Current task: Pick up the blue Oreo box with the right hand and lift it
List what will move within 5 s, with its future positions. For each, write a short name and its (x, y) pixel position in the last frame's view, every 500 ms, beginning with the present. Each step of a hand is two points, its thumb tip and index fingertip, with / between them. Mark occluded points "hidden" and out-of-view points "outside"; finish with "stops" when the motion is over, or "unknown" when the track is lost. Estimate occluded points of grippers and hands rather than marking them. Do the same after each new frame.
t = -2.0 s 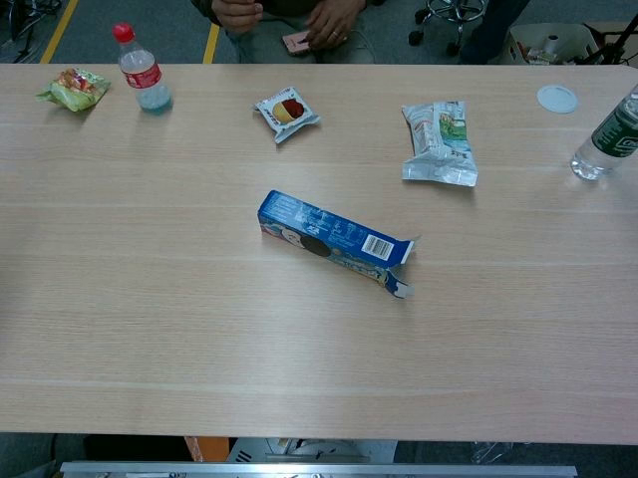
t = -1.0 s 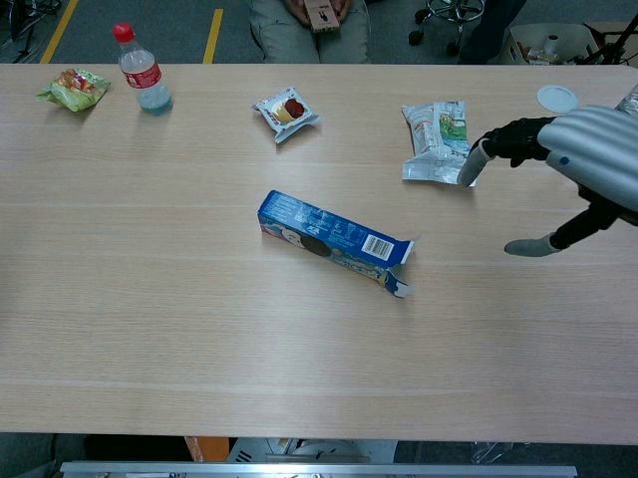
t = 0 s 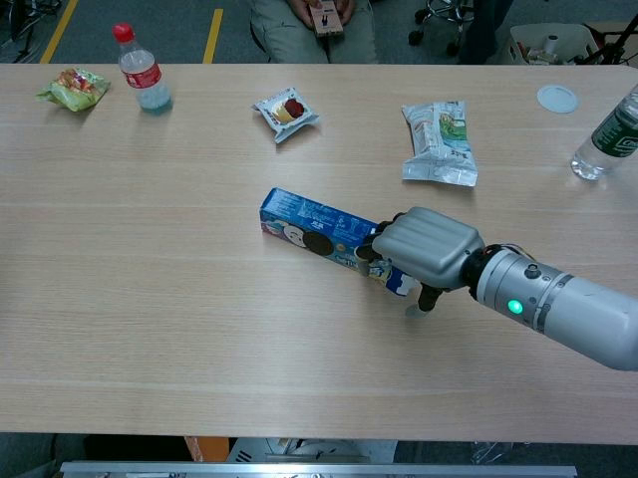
blue Oreo box: (334, 239) (349, 213) (349, 213) (349, 213) (349, 213) (351, 216) (354, 220) (353, 219) (325, 206) (319, 181) (306, 176)
robot hand: (408, 313)/(364, 273) (431, 253)/(395, 211) (398, 224)/(359, 177) (357, 233)/(319, 183) (339, 241)/(303, 194) (335, 245)/(305, 205) (338, 246)/(314, 210) (339, 243)/(315, 208) (310, 224)/(296, 184) (307, 197)/(294, 141) (297, 194)/(290, 136)

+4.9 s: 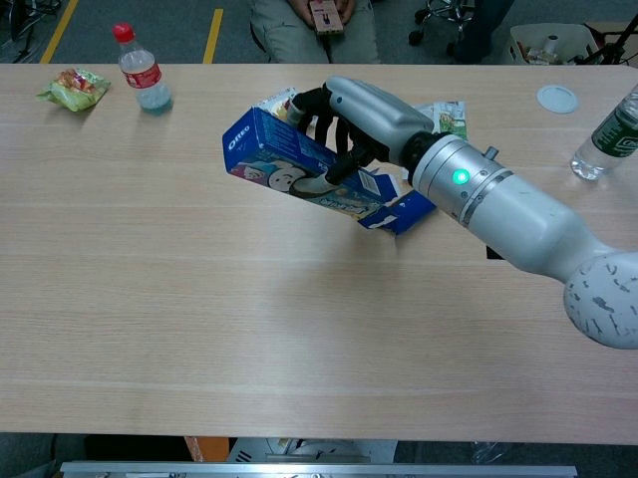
blue Oreo box: (303, 167) (319, 210) (304, 199) (297, 203) (298, 165) (298, 108) (355, 125) (359, 137) (336, 174) (320, 201) (320, 201)
robot hand: (295, 185)/(288, 125) (306, 227)/(299, 179) (295, 216)/(290, 164) (298, 222)/(289, 162) (301, 185)/(297, 116) (305, 136)/(309, 50) (359, 150)/(353, 82) (359, 157)/(347, 103) (346, 169)/(320, 112) (397, 165)/(370, 98) (486, 146)/(470, 71)

